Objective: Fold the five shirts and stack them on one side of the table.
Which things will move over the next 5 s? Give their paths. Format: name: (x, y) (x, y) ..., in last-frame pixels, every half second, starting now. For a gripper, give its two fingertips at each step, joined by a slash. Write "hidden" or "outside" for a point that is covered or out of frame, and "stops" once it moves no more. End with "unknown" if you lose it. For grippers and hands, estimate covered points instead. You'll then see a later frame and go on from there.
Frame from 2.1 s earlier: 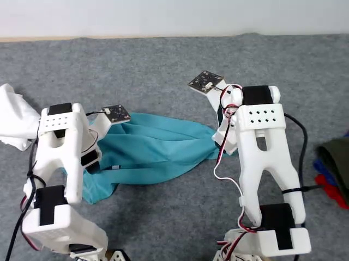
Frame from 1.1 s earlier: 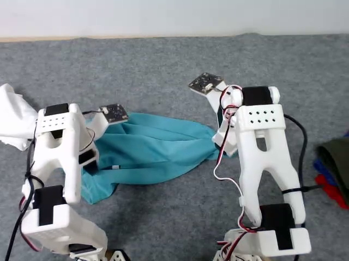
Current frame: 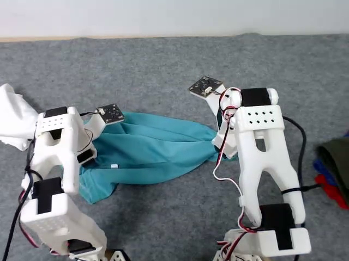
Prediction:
teal T-shirt: (140, 151) (138, 149) (144, 150) (152, 153) (161, 155) (173, 175) (186, 195) (200, 176) (201, 152) (195, 147) (195, 138)
left gripper: (71, 155)/(75, 158) (65, 136)/(69, 140) (48, 123)/(55, 127) (28, 110)/(38, 116) (9, 98)/(21, 105) (6, 134)/(18, 141) (4, 170)/(16, 177) (39, 139)/(50, 146) (78, 113)/(85, 120) (81, 97)/(88, 102) (86, 79)/(92, 84)
right gripper: (232, 147)/(228, 150) (232, 147)/(228, 150) (264, 140)/(258, 144) (304, 132)/(297, 136) (345, 125)/(335, 129) (346, 145)/(339, 147) (348, 165)/(343, 166) (341, 134)/(335, 136) (307, 78)/(301, 84) (284, 76)/(278, 83) (283, 65)/(277, 71)

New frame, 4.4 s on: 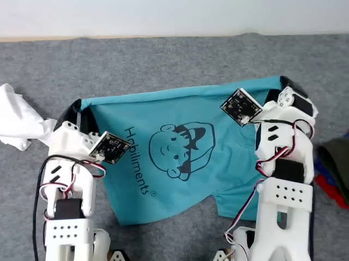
teal T-shirt: (195, 148) (195, 140) (195, 131) (195, 127) (197, 130) (199, 140) (201, 153) (200, 158) stops
left gripper: (80, 100)/(87, 106) (85, 83)/(91, 88) (90, 65)/(96, 70) (95, 60)/(100, 64) (99, 73)/(104, 76) (104, 102)/(107, 105) (108, 142)/(110, 146) (111, 156)/(113, 161) (114, 157)/(115, 162) (114, 159)/(115, 164) (115, 152)/(117, 157)
right gripper: (285, 78)/(279, 85) (283, 68)/(278, 74) (282, 57)/(277, 62) (281, 55)/(276, 59) (281, 65)/(276, 68) (280, 97)/(275, 101) (278, 145)/(274, 149) (272, 167)/(268, 171) (262, 186)/(258, 190) (268, 175)/(260, 182) (271, 151)/(261, 160)

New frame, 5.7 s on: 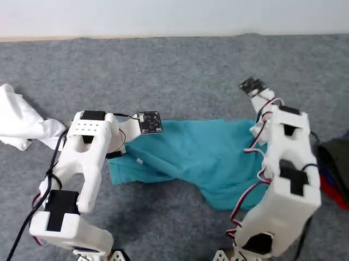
left gripper: (116, 148)/(118, 153) (111, 148)/(113, 162) (111, 142)/(115, 157) (113, 130)/(121, 142) (118, 152)/(122, 163) (120, 160)/(122, 170) (118, 148)/(123, 158) (116, 135)/(124, 145) (121, 137)/(129, 147) (130, 148)/(137, 159) (138, 159)/(146, 170)
right gripper: (265, 128)/(260, 132) (274, 120)/(269, 123) (277, 119)/(269, 127) (276, 123)/(263, 138) (279, 130)/(270, 145) (279, 134)/(272, 148) (276, 131)/(267, 143) (272, 129)/(262, 138) stops

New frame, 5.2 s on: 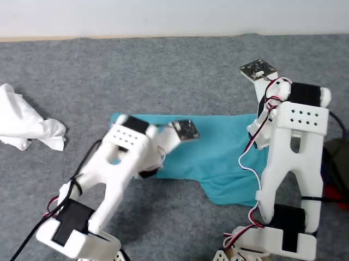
left gripper: (142, 163)/(149, 175) (137, 163)/(145, 174) (105, 156)/(117, 164) (81, 162)/(95, 166) (78, 169)/(92, 172) (80, 172)/(94, 175) stops
right gripper: (271, 128)/(260, 136) (273, 128)/(262, 137) (262, 174)/(251, 183) (247, 198)/(237, 209) (240, 203)/(232, 212) (236, 202)/(231, 208) (237, 197)/(231, 203) (242, 186)/(233, 197) (241, 192)/(232, 204) (238, 198)/(233, 205) (236, 192)/(232, 197)

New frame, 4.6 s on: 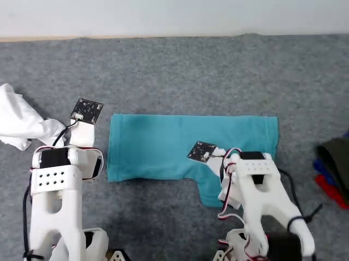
teal T-shirt: (199, 154) (197, 154) (196, 151) (197, 156) (197, 161) stops
right gripper: (237, 199)/(233, 204) (236, 190)/(232, 195) (238, 173)/(234, 178) (238, 183)/(234, 190) (238, 193)/(233, 202) (233, 199)/(228, 212) (231, 199)/(226, 212) (232, 201)/(227, 213) (232, 204)/(227, 214) (232, 207)/(227, 215) (231, 203)/(227, 209)

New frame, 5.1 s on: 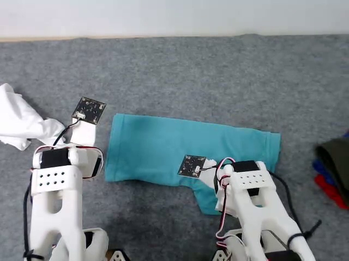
left gripper: (81, 171)/(94, 175) (81, 171)/(94, 175) (81, 171)/(94, 175) (80, 169)/(93, 173) (93, 162)/(106, 168) (145, 165)/(154, 175) (196, 183)/(200, 195) (207, 191)/(209, 204) (206, 188)/(207, 200) (204, 176)/(206, 185) (202, 165)/(205, 170)
right gripper: (231, 202)/(227, 208) (231, 204)/(227, 210) (233, 187)/(229, 192) (240, 183)/(234, 191) (264, 189)/(255, 198) (306, 215)/(295, 219) (320, 246)/(308, 247) (313, 253)/(301, 253) stops

